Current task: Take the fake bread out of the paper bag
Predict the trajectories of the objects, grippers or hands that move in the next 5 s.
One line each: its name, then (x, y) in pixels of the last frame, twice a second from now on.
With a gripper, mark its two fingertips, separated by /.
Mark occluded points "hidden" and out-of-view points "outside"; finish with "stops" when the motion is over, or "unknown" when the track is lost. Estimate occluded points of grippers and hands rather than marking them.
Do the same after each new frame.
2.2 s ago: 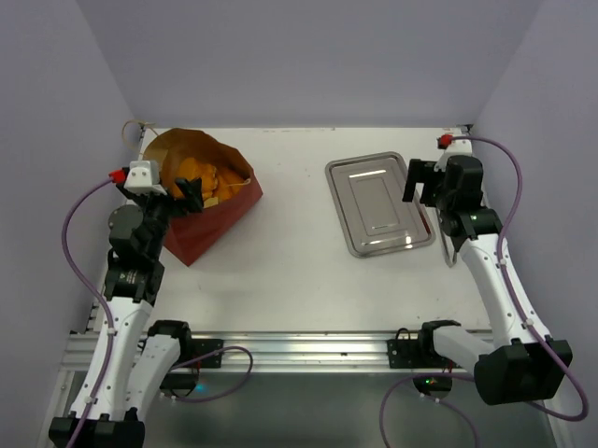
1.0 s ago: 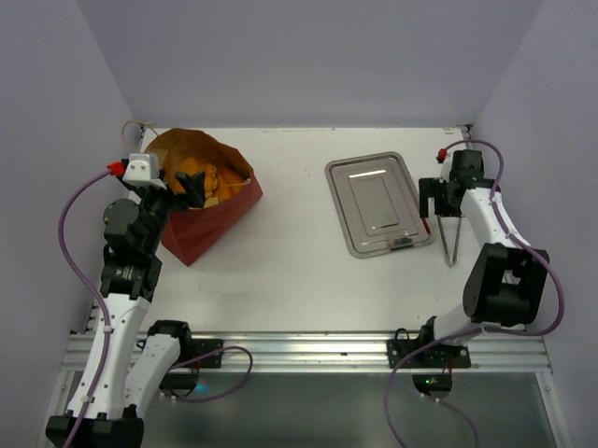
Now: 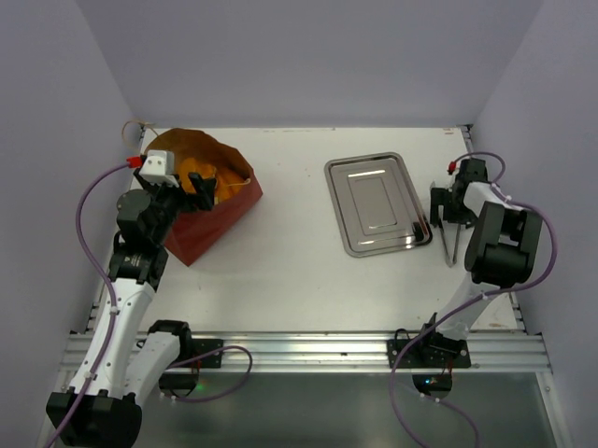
red paper bag: (199, 194) (199, 194) (199, 194) (199, 194) (199, 194) (199, 194) (199, 194) (199, 194) (200, 192) (204, 184) (224, 188)
metal tongs: (448, 224) (452, 225) (454, 225) (453, 222) (446, 199) (424, 178) (399, 170) (378, 172) (366, 169) (334, 153) (310, 179)
round orange bread: (194, 180) (194, 180) (194, 180) (194, 180) (194, 180) (194, 180) (194, 180) (194, 180) (195, 179) (201, 173) (222, 170)
yellow bread slice: (206, 207) (206, 207) (206, 207) (206, 207) (206, 207) (206, 207) (206, 207) (206, 207) (206, 208) (206, 210) (221, 214)
long baguette: (222, 189) (222, 189) (222, 189) (222, 189) (222, 189) (222, 189) (222, 189) (222, 189) (223, 189) (225, 189) (243, 189)
orange bread roll: (234, 183) (234, 183) (234, 183) (234, 183) (234, 183) (234, 183) (234, 183) (234, 183) (235, 183) (241, 185) (259, 185)
twisted bread: hidden hidden hidden hidden hidden hidden hidden hidden hidden (186, 209) (203, 206)
sandwich wedge: hidden hidden hidden hidden (185, 206) (185, 206) (185, 206) (185, 206) (185, 205) (184, 198) (201, 192)
robot's left gripper: (180, 175)/(214, 178) (181, 175)/(215, 179) (183, 180)/(217, 185) (184, 180)/(217, 185) (174, 158)/(210, 163) (168, 140)/(205, 140) (151, 140)/(188, 135) (128, 144)/(159, 135) (149, 165)/(165, 159) (178, 150)/(178, 150) (213, 148)/(213, 148)
robot's right gripper: (436, 226)/(465, 227) (440, 227)/(468, 229) (440, 231)/(464, 230) (451, 230)/(453, 230) (444, 203)/(450, 201) (418, 187)/(428, 182) (398, 177)/(407, 171) (372, 179)/(381, 172) (364, 180)/(371, 172) (333, 161)/(339, 151) (284, 197)/(287, 186)

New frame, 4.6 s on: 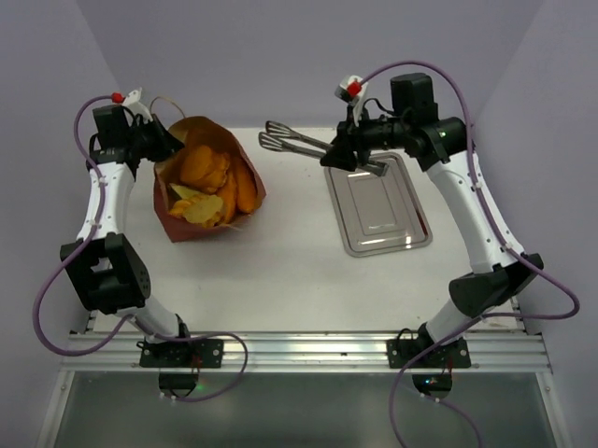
red paper bag: (207, 180) (229, 190) (250, 197) (263, 198) (267, 196) (268, 196) (268, 196) (268, 196) (268, 196) (264, 193) (260, 188)
metal tongs: (322, 152) (306, 186) (307, 199) (319, 188) (317, 186) (316, 185) (313, 187) (308, 189) (307, 187) (309, 184) (314, 187)
round orange bread: (205, 169) (227, 171) (247, 176) (258, 180) (262, 179) (263, 178) (263, 178) (263, 178) (262, 177) (256, 175) (256, 179)
yellow bread slice: (204, 210) (226, 215) (249, 219) (261, 220) (264, 219) stops
long baguette: (226, 189) (247, 189) (267, 191) (276, 194) (279, 193) (279, 192) (279, 192) (279, 192) (279, 192) (276, 191) (273, 189)
orange bread roll: (244, 186) (264, 185) (283, 189) (292, 193) (294, 192) (296, 191) (296, 191) (296, 191) (296, 191) (293, 192) (287, 188)
twisted bread: (182, 207) (208, 205) (233, 205) (246, 206) (250, 205) (250, 204) (250, 204) (250, 204) (250, 204) (247, 202) (243, 199)
sandwich wedge: (185, 193) (205, 192) (225, 193) (236, 194) (239, 193) (240, 192) (240, 192) (240, 192) (240, 192) (236, 191) (233, 187)
robot's left gripper: (184, 144)/(184, 144) (214, 150)/(214, 150) (237, 161)/(237, 161) (243, 163)/(243, 163) (248, 161)/(248, 161) (249, 161)/(249, 161) (249, 161)/(249, 161) (249, 161)/(249, 161) (248, 160)/(248, 160) (242, 153)/(242, 153) (238, 148)/(238, 148)
robot's right gripper: (321, 162)/(326, 151) (283, 206)/(286, 194) (306, 210)/(312, 203) (317, 191)/(324, 188) (310, 189)/(318, 188) (312, 188)/(321, 187) (308, 188)/(318, 188) (302, 191)/(311, 191) (301, 191)/(308, 192) (304, 188)/(309, 189) (310, 190)/(315, 190)

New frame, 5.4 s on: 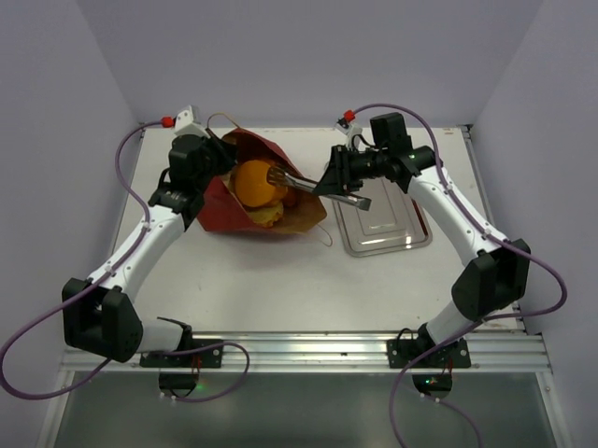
metal tongs: (319, 189) (331, 184) (332, 196) (330, 211) (337, 208) (338, 209) (338, 210) (338, 212) (336, 212) (333, 209) (332, 205)
round orange bread: (258, 183) (266, 172) (280, 187) (291, 207) (292, 208) (292, 208) (292, 209) (292, 209) (290, 210) (286, 207) (282, 201)
long baguette: (274, 187) hidden hidden (263, 177) stops
robot's right gripper: (314, 193)/(318, 192) (325, 189)/(330, 187) (354, 167)/(357, 166) (329, 212)/(332, 208) (335, 213)/(338, 207) (335, 216)/(340, 207) (335, 218)/(341, 207) (333, 223)/(340, 210) (332, 223)/(339, 211) (333, 220)/(334, 219) (330, 213)/(331, 212)

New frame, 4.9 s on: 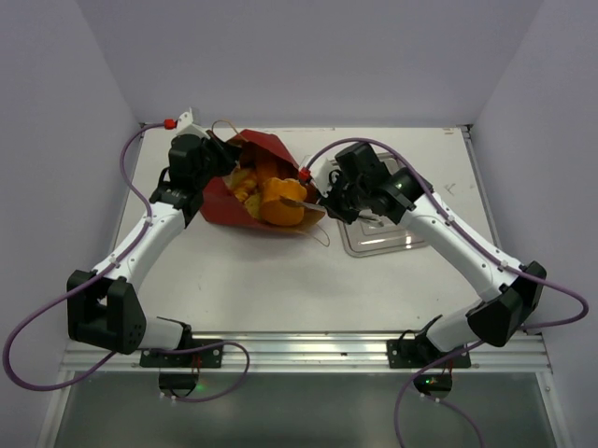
metal tongs: (332, 205) (332, 198) (349, 183) (377, 171) (399, 176) (407, 181) (415, 182) (423, 182) (428, 184) (432, 187) (432, 194)
round orange bread: (282, 202) (279, 191) (293, 163) (324, 140) (356, 150) (365, 158) (375, 161) (380, 162) (383, 162) (387, 163) (388, 163)
robot's right gripper: (330, 213)/(331, 212) (330, 206)/(330, 204) (346, 190)/(347, 188) (384, 163)/(385, 162) (394, 183)/(395, 183) (404, 181)/(405, 181) (412, 184)/(413, 185) (417, 182)/(420, 186) (422, 182)/(426, 188) (430, 185)/(433, 191) (428, 192)/(432, 196)

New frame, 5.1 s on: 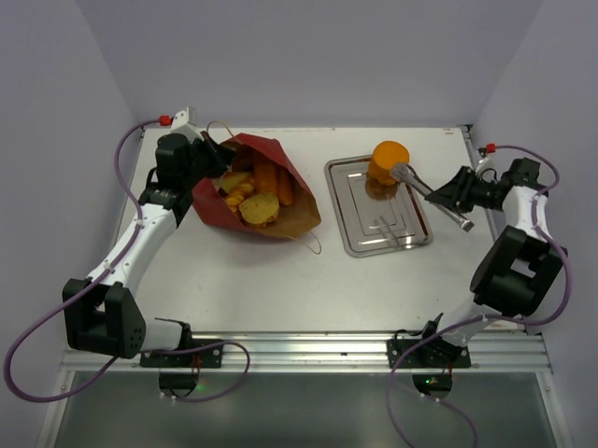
metal tongs: (432, 196) (393, 213) (347, 225) (328, 220) (314, 216) (306, 215) (302, 216) (303, 215) (308, 212) (317, 208) (338, 189)
yellow bread slice: (259, 210) (259, 211) (259, 213) (260, 214) (261, 215) (262, 216) (261, 216) (259, 210) (260, 204) (265, 199) (285, 171)
orange bread roll: (284, 184) (285, 186) (287, 189) (289, 192) (290, 194) (291, 194) (291, 195) (292, 194) (291, 189) (289, 184) (286, 182)
robot's right gripper: (425, 197)/(430, 200) (392, 217)/(396, 212) (342, 230)/(344, 218) (322, 222)/(321, 209) (319, 221)/(314, 207) (314, 222)/(307, 209) (312, 215)/(310, 211) (317, 214)/(316, 210) (324, 214)/(324, 210) (333, 211)/(334, 206) (355, 195)/(357, 190)

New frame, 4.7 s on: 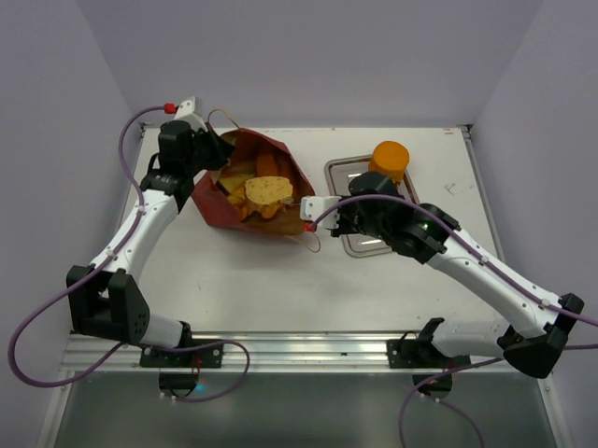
red paper bag: (254, 185) (254, 183) (253, 185) (252, 188) (253, 189) (253, 189) (254, 190) (256, 190) (264, 187) (276, 188) (278, 188)
metal tongs: (322, 204) (353, 174) (378, 182) (378, 190) (378, 191) (379, 190) (384, 186) (376, 188) (342, 207) (334, 209) (335, 201)
yellow bread slice: (268, 194) (301, 149) (338, 164) (341, 177) (345, 178) stops
long baguette: (268, 184) (267, 183) (264, 186) (263, 188) (264, 189) (265, 189) (266, 190) (268, 189) (277, 184) (289, 184) (290, 184)
orange bread roll: (287, 182) (286, 181) (284, 184) (282, 186) (283, 187) (284, 187) (285, 188) (288, 187) (296, 182) (306, 182) (307, 182)
twisted bread: (243, 200) (244, 199) (241, 202) (239, 204) (239, 204) (239, 204) (239, 205) (242, 204) (252, 197) (263, 193) (265, 192)
sandwich wedge: (235, 183) (234, 182) (231, 185) (230, 187) (231, 188) (232, 188) (232, 188) (235, 186) (247, 179) (260, 175) (262, 175)
robot's left gripper: (233, 147)/(233, 147) (232, 145)/(232, 145) (230, 148)/(230, 148) (229, 154)/(229, 154) (230, 156)/(230, 156) (231, 156)/(231, 156) (232, 157)/(232, 157) (234, 157)/(234, 157) (247, 150)/(247, 150) (267, 151)/(267, 151) (269, 152)/(269, 152)
robot's right gripper: (342, 208)/(342, 203) (374, 186)/(376, 181) (395, 197)/(398, 193) (386, 204)/(388, 200) (389, 202)/(390, 198) (387, 204)/(392, 194) (386, 198)/(392, 188) (369, 190)/(375, 180) (333, 213)/(337, 206) (327, 213)/(333, 211) (324, 202)/(333, 202)

